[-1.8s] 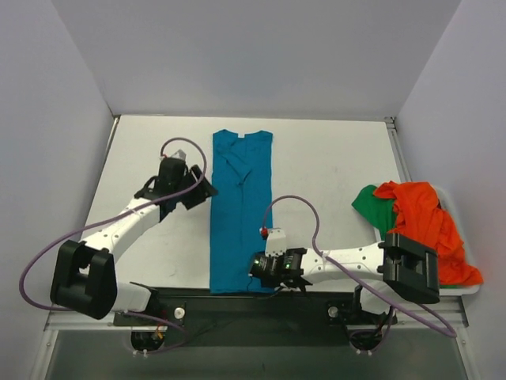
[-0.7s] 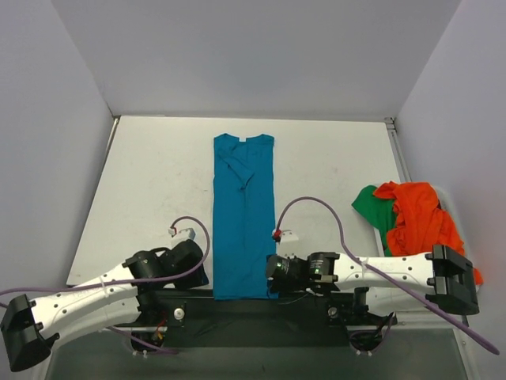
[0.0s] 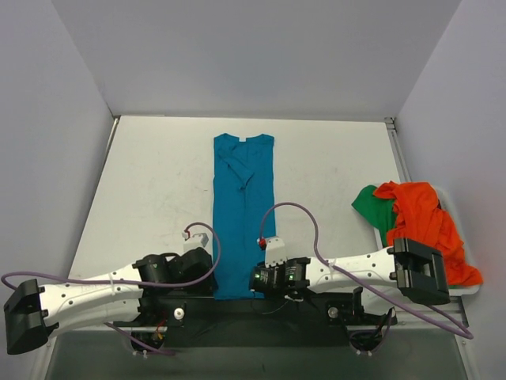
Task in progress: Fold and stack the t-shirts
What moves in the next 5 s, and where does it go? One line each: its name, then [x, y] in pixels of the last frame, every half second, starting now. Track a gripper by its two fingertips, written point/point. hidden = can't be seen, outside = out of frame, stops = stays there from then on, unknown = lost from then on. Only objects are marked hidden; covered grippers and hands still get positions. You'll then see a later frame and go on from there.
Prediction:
teal t-shirt: [244, 218] [244, 218] [244, 218] [246, 220] [246, 220] [246, 220] [246, 220] [245, 203] [245, 194] [245, 189] [244, 186]
robot's left gripper: [208, 287]/[217, 286] [212, 292]/[216, 291] [216, 290]/[216, 290] [215, 292]/[215, 292] [209, 296]/[217, 295] [212, 296]/[216, 296] [215, 296]/[215, 296] [223, 254]/[223, 254] [223, 212]/[223, 212] [225, 194]/[225, 194] [220, 186]/[220, 186]
robot's right gripper: [268, 288]/[278, 285] [268, 290]/[278, 287] [279, 290]/[282, 290] [284, 292]/[288, 291] [279, 296]/[289, 296] [276, 294]/[283, 295] [278, 295]/[281, 296] [274, 255]/[277, 255] [267, 209]/[270, 210] [269, 199]/[271, 200] [267, 192]/[270, 193]

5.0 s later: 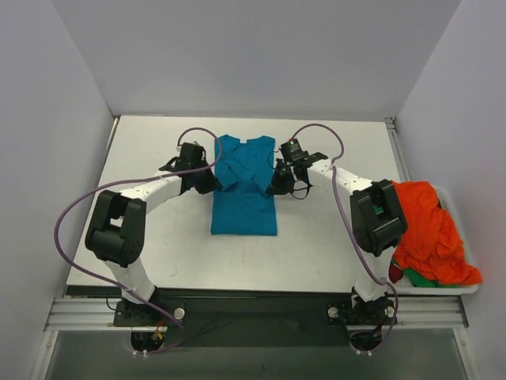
teal t-shirt: [244, 186] [244, 186] [244, 186] [238, 182] [237, 181] [238, 182] [243, 190] [246, 195] stops
robot's left gripper: [220, 186]/[220, 186] [205, 180]/[214, 174] [233, 188]/[233, 188] [220, 183]/[220, 183] [218, 185]/[220, 183] [209, 221]/[209, 221] [207, 237]/[208, 237] [204, 249]/[217, 243] [213, 246]/[219, 243] [214, 246]/[216, 245] [215, 247]/[215, 246]
robot's right gripper: [267, 192]/[270, 193] [274, 184]/[288, 190] [265, 188]/[272, 189] [270, 192]/[277, 194] [260, 192]/[268, 194] [243, 224]/[251, 224] [256, 230]/[264, 231] [275, 239]/[283, 240] [280, 241]/[290, 245] [275, 241]/[284, 246] [273, 240]/[278, 243]

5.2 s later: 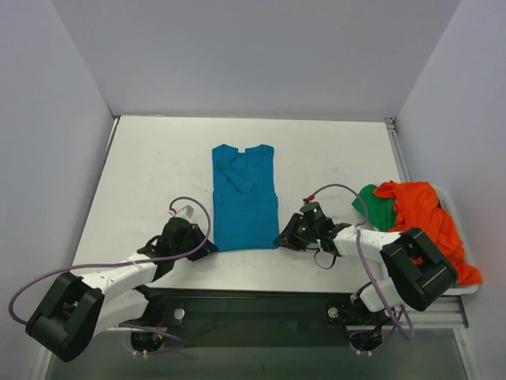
teal t-shirt: [244, 199] [253, 218] [257, 222] [261, 212] [258, 203] [257, 197] [257, 196] [255, 204] [249, 232] [246, 235] [246, 235]
robot's left gripper: [216, 249]/[216, 249] [218, 265]/[218, 265] [221, 256]/[221, 256] [236, 220]/[236, 220] [228, 185]/[228, 185] [213, 181]/[225, 168] [233, 175]/[233, 175] [237, 183]/[237, 183] [226, 214]/[226, 214] stops
robot's right gripper: [275, 242]/[278, 244] [286, 262]/[289, 263] [295, 259]/[298, 260] [297, 215]/[300, 216] [280, 174]/[282, 175] [270, 157]/[286, 166] [268, 174]/[283, 176] [269, 184]/[284, 186] [269, 220]/[284, 223] [269, 206]/[281, 208] [259, 201]/[270, 201]

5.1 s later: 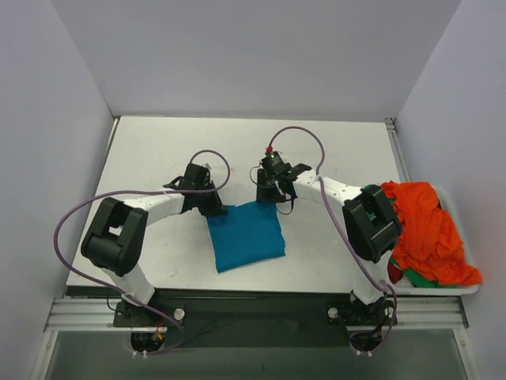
teal t-shirt: [246, 235] [246, 235] [246, 234] [247, 231] [247, 231] [246, 231] [247, 230] [248, 229] [249, 226] [214, 199] [195, 172]
robot's left gripper: [226, 211]/[226, 211] [214, 207]/[216, 206] [208, 218]/[212, 216] [211, 215]/[211, 215] [209, 204]/[216, 201] [201, 203]/[208, 200] [195, 229]/[210, 221] [205, 232]/[219, 225] [221, 224]/[222, 223] [191, 188]/[191, 188] [171, 159]/[171, 159]
robot's right gripper: [258, 200]/[269, 201] [259, 200]/[266, 201] [261, 200]/[264, 200] [268, 194]/[271, 194] [269, 192]/[277, 194] [243, 222]/[250, 221] [242, 233]/[258, 231] [240, 224]/[262, 222] [264, 206]/[287, 207] [288, 217]/[310, 220] [296, 220]/[318, 220]

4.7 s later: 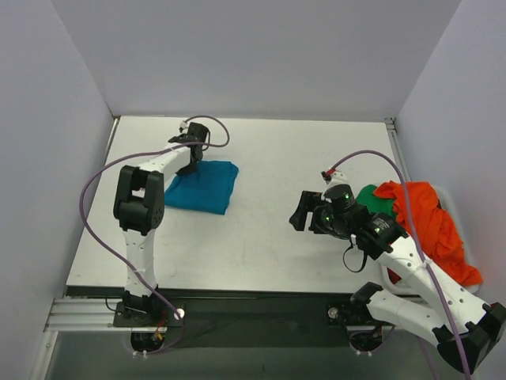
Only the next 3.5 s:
teal t-shirt: [202, 187] [190, 163] [166, 151] [153, 146] [147, 144] stops
robot's left gripper: [179, 174]/[179, 174] [166, 150]/[166, 150] [141, 140]/[141, 140] [129, 136]/[129, 136] [119, 131]/[135, 132] [130, 124]/[153, 120] [191, 180]/[213, 174] [215, 214]/[238, 217]
robot's right gripper: [291, 219]/[313, 221] [297, 218]/[320, 217] [297, 219]/[319, 219] [297, 220]/[319, 219] [296, 221]/[318, 220] [298, 218]/[320, 217] [300, 215]/[323, 215] [305, 217]/[328, 218]

